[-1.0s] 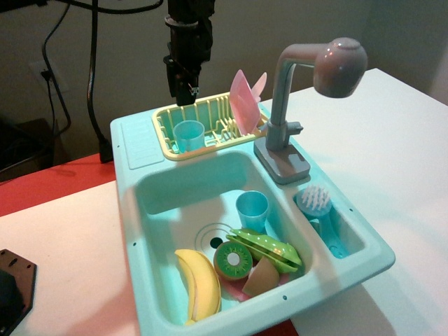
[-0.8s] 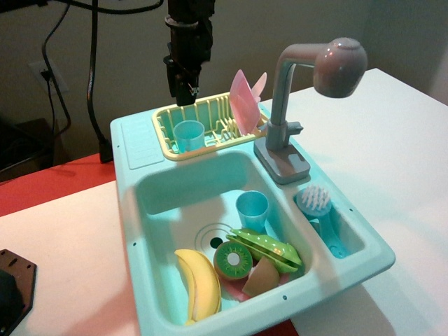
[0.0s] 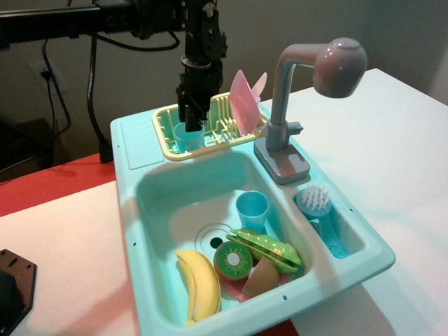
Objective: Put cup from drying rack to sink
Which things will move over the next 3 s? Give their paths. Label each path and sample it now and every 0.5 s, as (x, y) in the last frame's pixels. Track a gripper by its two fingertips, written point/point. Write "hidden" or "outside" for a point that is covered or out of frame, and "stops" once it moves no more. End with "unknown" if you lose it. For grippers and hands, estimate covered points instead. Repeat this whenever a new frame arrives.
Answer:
translucent blue plastic cup: (189, 137) (189, 137) (189, 137) (188, 134) (188, 130) (204, 136) (221, 143)
black robot gripper: (193, 131)/(183, 121) (196, 140)/(186, 130) (198, 148)/(188, 138) (196, 143)/(190, 135) (195, 138)/(191, 133) (209, 145)/(206, 140) (224, 153)/(221, 147)

